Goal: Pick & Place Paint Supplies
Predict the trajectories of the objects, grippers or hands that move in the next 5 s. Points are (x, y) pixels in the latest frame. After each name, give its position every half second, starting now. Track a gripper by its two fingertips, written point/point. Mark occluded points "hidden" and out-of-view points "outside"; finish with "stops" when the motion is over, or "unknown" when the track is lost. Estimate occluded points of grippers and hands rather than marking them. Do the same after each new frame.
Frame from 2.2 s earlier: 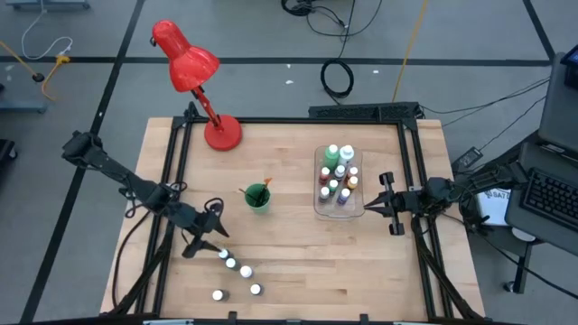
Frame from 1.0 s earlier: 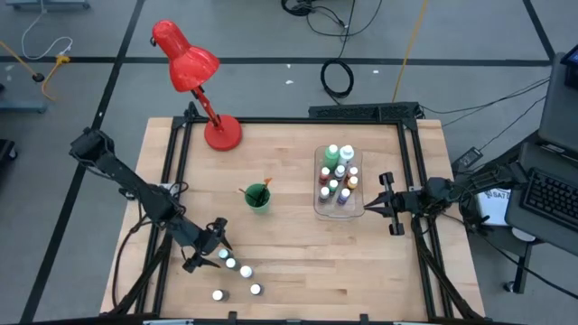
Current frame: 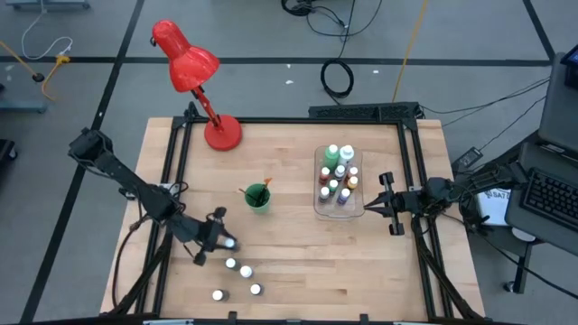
dark gray paint bottle: (233, 246) (240, 242) (248, 238) (253, 236) (251, 240) (258, 235) (286, 221) (314, 207) (330, 201) stops
robot's left gripper: (237, 242)/(235, 248) (245, 229)/(244, 236) (254, 232)/(254, 239) (255, 230)/(254, 236) (253, 236)/(252, 242) (255, 233)/(254, 239) (281, 229)/(280, 236) (333, 194)/(332, 201) (335, 195)/(334, 201) (334, 193)/(333, 200) (331, 195)/(330, 204)

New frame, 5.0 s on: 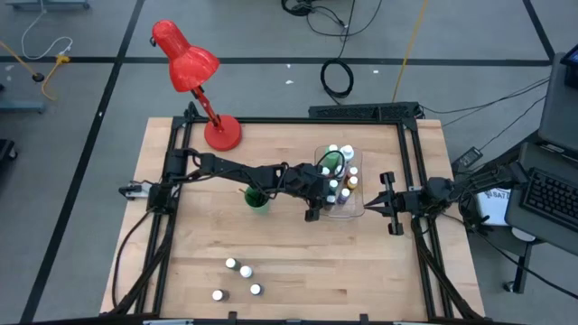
robot's left gripper: (331, 195)/(330, 204) (331, 190)/(329, 204) (266, 199)/(265, 211) (230, 219)/(230, 220) (229, 222)/(229, 224) (227, 229)/(226, 231) (229, 222)/(229, 224) (229, 223)/(229, 225) (229, 223)/(228, 225) (228, 226)/(228, 228) (226, 231)/(225, 233)
robot's right gripper: (365, 208)/(364, 207) (365, 208)/(364, 207) (364, 209)/(364, 208) (364, 208)/(364, 207) (363, 209)/(363, 208) (364, 208)/(364, 207) (350, 209)/(350, 209) (292, 263)/(291, 258) (264, 299)/(259, 279) (254, 298)/(252, 278) (254, 296)/(252, 276)

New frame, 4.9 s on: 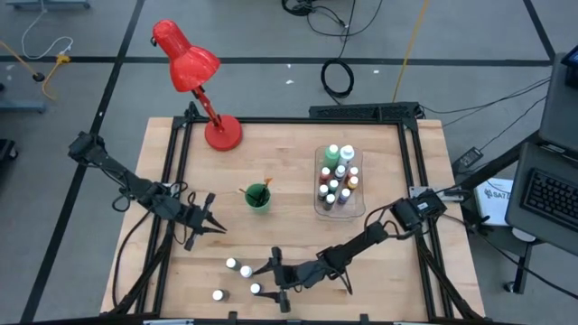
dark blue paint bottle: (257, 290) (257, 290) (256, 289) (276, 279) (319, 243) (359, 197) (355, 196) stops
robot's left gripper: (226, 231)/(225, 233) (226, 231)/(225, 233) (226, 231)/(225, 233) (226, 231)/(225, 233) (229, 222)/(228, 224) (231, 215)/(231, 217) stops
robot's right gripper: (254, 295)/(252, 276) (255, 296)/(253, 278) (255, 294)/(253, 283) (257, 300)/(254, 292) (321, 242)/(322, 235) (362, 198)/(364, 191) (358, 196)/(360, 190) (352, 191)/(354, 185) (350, 193)/(351, 187) (349, 195)/(350, 188) (348, 199)/(349, 187)

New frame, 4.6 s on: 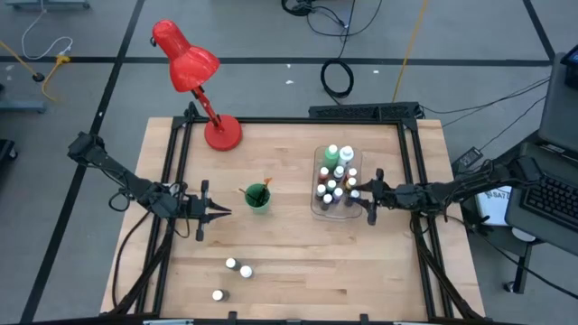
dark green paint bottle: (233, 265) (233, 265) (233, 265) (233, 265) (233, 265) (233, 265) (233, 265) (239, 260) (273, 231) (320, 205) (346, 198)
robot's left gripper: (231, 211)/(231, 213) (229, 222)/(229, 224) (226, 248)/(225, 250) (231, 255)/(227, 262) (235, 254)/(227, 270) (239, 254)/(231, 270) (240, 256)/(231, 273) (238, 261)/(235, 267) (265, 226)/(263, 234) (339, 187)/(338, 194) (350, 188)/(349, 194)
robot's right gripper: (349, 195)/(350, 187) (350, 206)/(349, 194) (355, 212)/(355, 211) stops

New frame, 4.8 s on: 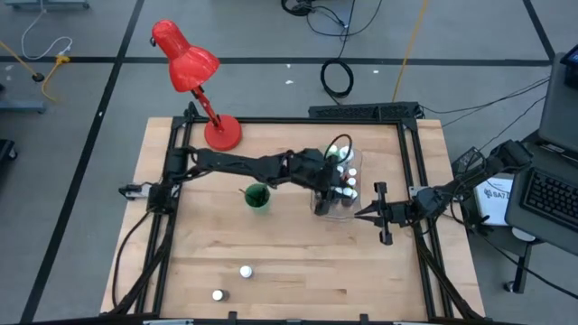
robot's left gripper: (350, 188)/(349, 194) (348, 193)/(347, 199) (347, 193)/(346, 203) (331, 192)/(325, 208) (243, 236)/(242, 237) (220, 245)/(220, 245) (220, 251)/(220, 251) (233, 262)/(230, 269) (245, 257)/(236, 275) (251, 266)/(241, 282) (253, 263)/(243, 279)

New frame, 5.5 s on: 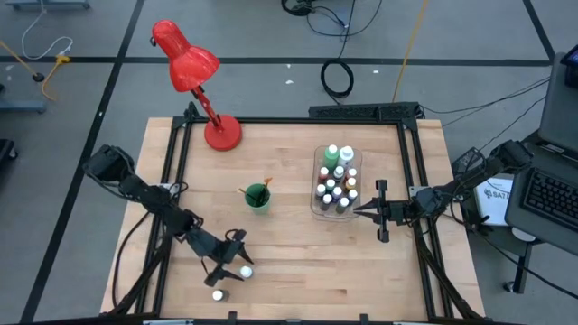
light gray paint bottle: (247, 272) (247, 272) (248, 271) (286, 239) (319, 208) (328, 201) (327, 204) stops
robot's left gripper: (254, 265)/(244, 280) (256, 262)/(248, 279) (252, 270)/(248, 276) (286, 245)/(284, 252) (331, 198)/(329, 205) (330, 196)/(329, 202) (328, 202)/(327, 207) (330, 197)/(327, 212) (304, 205)/(299, 220) (229, 224)/(229, 225) (220, 237)/(220, 237)

